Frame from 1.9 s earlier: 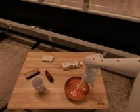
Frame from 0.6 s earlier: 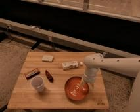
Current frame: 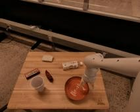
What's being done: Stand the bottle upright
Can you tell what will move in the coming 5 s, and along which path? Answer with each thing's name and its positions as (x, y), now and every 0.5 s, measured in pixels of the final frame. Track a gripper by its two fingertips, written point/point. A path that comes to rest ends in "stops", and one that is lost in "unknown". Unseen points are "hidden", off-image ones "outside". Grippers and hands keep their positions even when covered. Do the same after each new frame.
white plastic bottle: (72, 65) (72, 65) (72, 65) (72, 65) (72, 65) (72, 65) (72, 62) stops
robot's right gripper: (80, 88)/(93, 91) (80, 88)/(93, 91) (79, 82)/(91, 84) (75, 75)/(86, 76) (74, 73)/(85, 74) (72, 72)/(82, 72) (71, 68)/(80, 68) (70, 64)/(80, 64) (69, 62)/(80, 62) (67, 60)/(76, 61) (65, 57)/(75, 58)

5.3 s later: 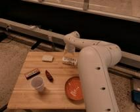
white plastic bottle: (72, 62) (72, 62) (74, 63) (77, 66) (81, 69) (82, 69) (82, 69) (82, 69) (84, 69) (85, 69) hidden
robot's right gripper: (64, 56)/(74, 57) (63, 57)/(72, 58) (63, 58)/(73, 59) (65, 63)/(74, 63) (67, 69)/(77, 69) (68, 65)/(78, 66) (71, 63)/(81, 64) (77, 65)/(88, 67) (79, 67)/(90, 69) (79, 67)/(89, 69) (78, 66)/(88, 67)

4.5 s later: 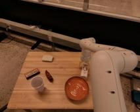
white plastic bottle: (85, 69) hidden hidden hidden hidden hidden hidden hidden (80, 63) (79, 61) (78, 59)
robot's right gripper: (79, 67)/(89, 69) (78, 66)/(88, 67) (78, 66)/(88, 67) (79, 67)/(89, 68) (79, 68)/(89, 68) (80, 68)/(85, 68) (82, 65)/(83, 65) (81, 63)/(82, 63) (79, 60)/(80, 60) (78, 58)/(79, 58) (76, 56)/(77, 56)

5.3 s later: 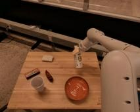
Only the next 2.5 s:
white plastic bottle: (78, 58) (78, 58) (77, 58) (77, 58) (76, 54) (76, 51)
robot's right gripper: (76, 55)/(76, 55) (74, 55)/(75, 55) (75, 55)/(75, 55) (75, 56)/(75, 55) (74, 55)/(74, 54) (75, 50)/(75, 50)

